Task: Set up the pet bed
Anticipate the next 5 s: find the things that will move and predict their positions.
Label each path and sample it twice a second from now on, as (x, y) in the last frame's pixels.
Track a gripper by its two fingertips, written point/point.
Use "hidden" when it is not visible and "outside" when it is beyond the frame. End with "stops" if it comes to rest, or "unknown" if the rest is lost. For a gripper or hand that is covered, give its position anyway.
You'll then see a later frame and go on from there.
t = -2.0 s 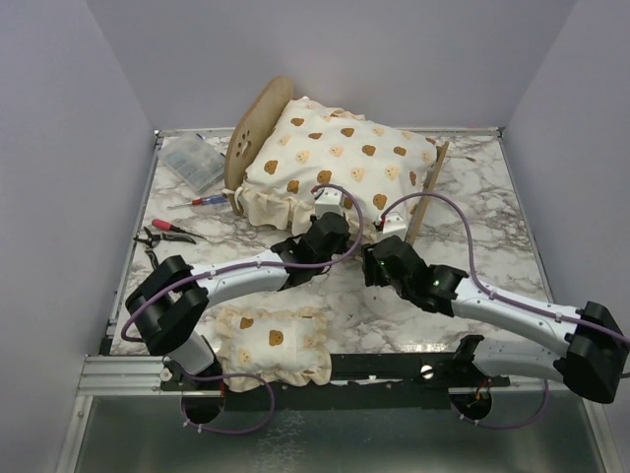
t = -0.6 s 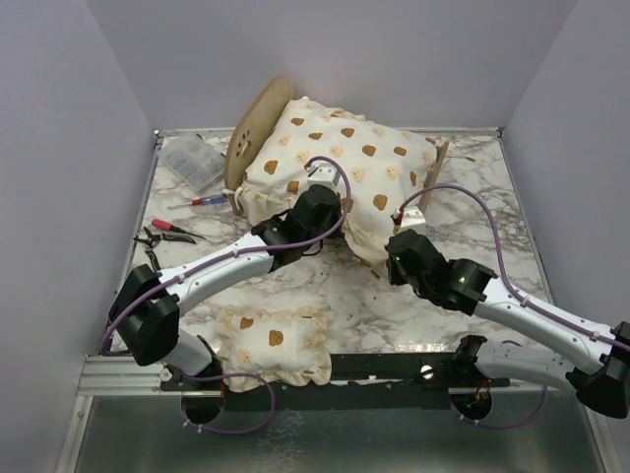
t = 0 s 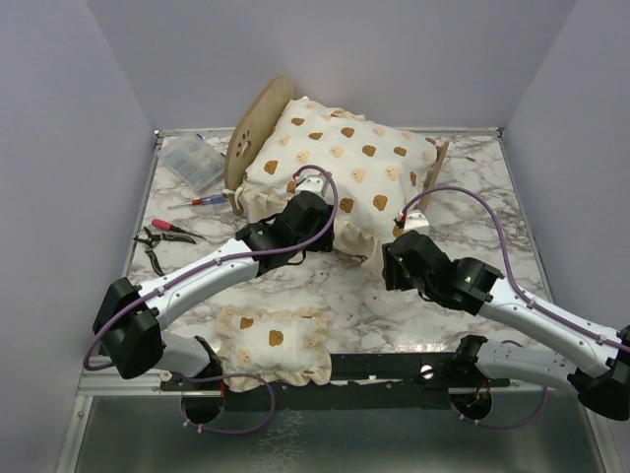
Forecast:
robot's left gripper: (314, 233)/(333, 236) (348, 250)/(368, 256) (369, 265)/(381, 269) (362, 253)/(365, 253) (361, 251)/(363, 252) (360, 249)/(363, 249) (362, 243)/(364, 244) (361, 240)/(363, 240) (360, 239)/(362, 239) (359, 237)/(362, 237) (356, 236)/(358, 237)
robot's right gripper: (384, 272)/(401, 269) (393, 266)/(413, 267) (400, 280)/(420, 284) (396, 278)/(412, 282) (400, 273)/(400, 273) (410, 206)/(410, 206) (405, 187)/(405, 187) (398, 181)/(398, 181) (393, 191)/(393, 191) (383, 177)/(383, 177) (383, 196)/(386, 197)

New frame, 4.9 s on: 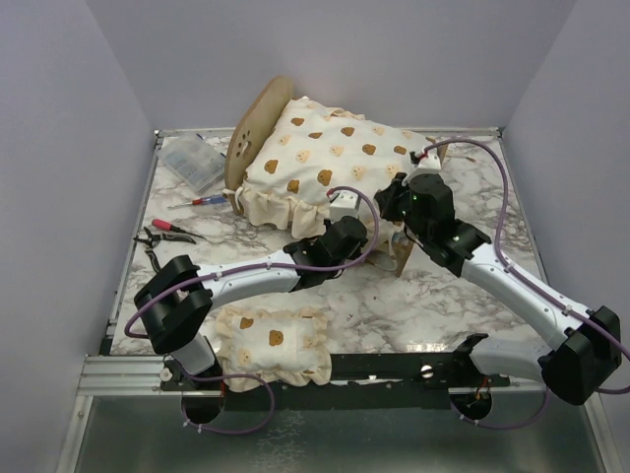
robot's left gripper: (356, 236)/(359, 236) (354, 238)/(357, 238) (356, 238)/(359, 239) (357, 239)/(360, 239) (358, 239)/(360, 239) (358, 232)/(361, 232) (358, 221)/(361, 221) stops
robot's right gripper: (378, 194)/(378, 194) (415, 204)/(427, 203) (408, 224)/(421, 216) (384, 236)/(393, 225) (380, 223)/(380, 223) (388, 202)/(388, 202) (390, 196)/(390, 196) (406, 223)/(406, 223) (397, 204)/(397, 204) (400, 211)/(400, 211) (404, 206)/(404, 206)

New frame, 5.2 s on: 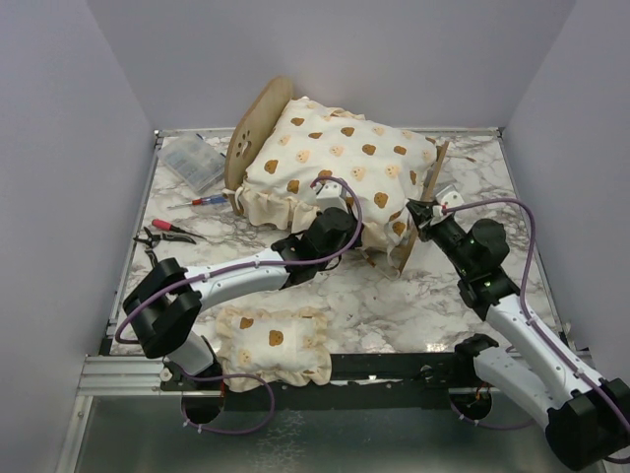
robot's left gripper: (360, 225)/(362, 225) (361, 226)/(363, 226) (363, 228)/(366, 228) (369, 230)/(371, 230) (364, 231)/(377, 233) (349, 239)/(368, 246) (363, 259)/(379, 268) (369, 270)/(381, 279) (386, 264)/(395, 272) (399, 257)/(408, 264) (402, 250)/(412, 256)
robot's right gripper: (406, 200)/(406, 200) (404, 214)/(404, 214) (408, 224)/(428, 216) (407, 231)/(425, 225) (409, 252)/(426, 255) (411, 243)/(411, 243) (411, 230)/(427, 233) (414, 224)/(430, 227) (432, 215)/(440, 217) (428, 218)/(435, 220) (426, 220)/(434, 222)

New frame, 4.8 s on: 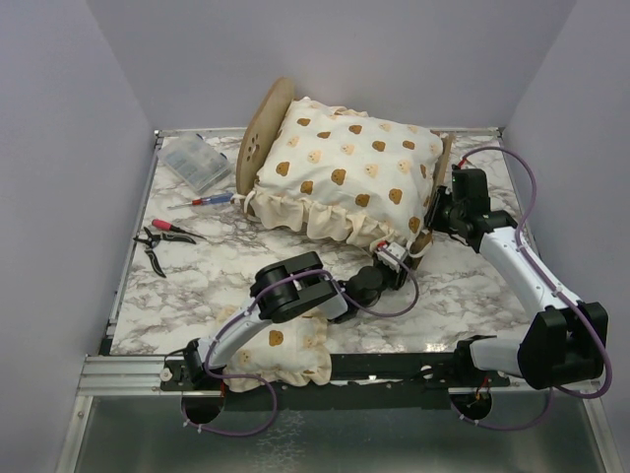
robot's left gripper: (402, 255)/(411, 262) (407, 246)/(412, 249) (396, 260)/(396, 260) (387, 281)/(387, 281) (391, 291)/(391, 291) (391, 293)/(391, 293) (396, 289)/(396, 289) (397, 290)/(397, 290) (398, 289)/(398, 289) (391, 278)/(402, 284) (401, 267)/(410, 270)
robot's right gripper: (426, 220)/(434, 222) (425, 222)/(433, 224) (428, 221)/(435, 223) (431, 218)/(443, 221) (433, 221)/(449, 225) (421, 244)/(433, 249) (404, 264)/(409, 270) (403, 257)/(407, 264) (400, 272)/(400, 272) (416, 288)/(416, 288) (423, 295)/(423, 295)

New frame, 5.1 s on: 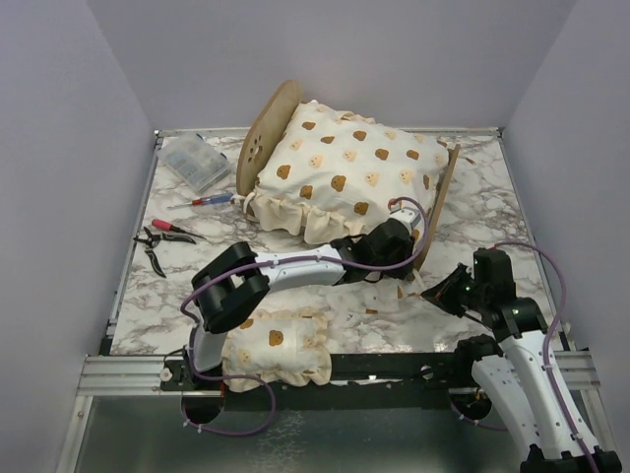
robot's left gripper: (406, 264)/(411, 266) (415, 243)/(420, 245) (389, 268)/(402, 273) (411, 295)/(424, 301) (412, 298)/(412, 298) (381, 273)/(381, 273) (377, 267)/(377, 267) (371, 266)/(371, 266) (375, 281)/(375, 281) (381, 297)/(386, 300) (407, 257)/(416, 261)
robot's right gripper: (423, 295)/(423, 295) (422, 293)/(422, 293) (421, 293)/(421, 293) (413, 284)/(413, 284) (410, 282)/(411, 283) (405, 279)/(413, 289) (372, 286)/(384, 292) (375, 288)/(382, 292) (406, 301)/(406, 301) (418, 302)/(418, 302) (419, 302)/(419, 302)

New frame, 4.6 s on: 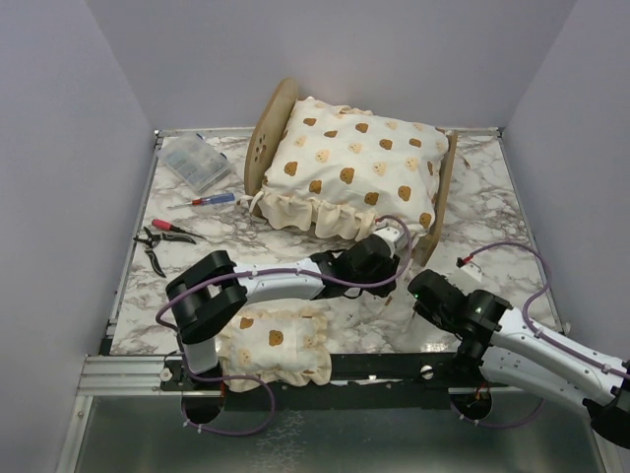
robot's left gripper: (387, 282)/(395, 286) (403, 258)/(412, 263) (405, 249)/(412, 252) (407, 250)/(407, 250) (406, 250)/(406, 250) (405, 252)/(405, 252) (408, 261)/(408, 261) (409, 263)/(409, 263) (411, 265)/(411, 265) (410, 264)/(410, 264) (418, 266)/(419, 267)
robot's right gripper: (419, 302)/(419, 302) (419, 302)/(419, 302) (417, 304)/(417, 304) (417, 282)/(417, 282) (432, 266)/(432, 266) (444, 268)/(444, 268) (445, 266)/(445, 266) (448, 261)/(448, 261) (448, 256)/(448, 256) (443, 250)/(443, 250) (435, 254)/(435, 254)

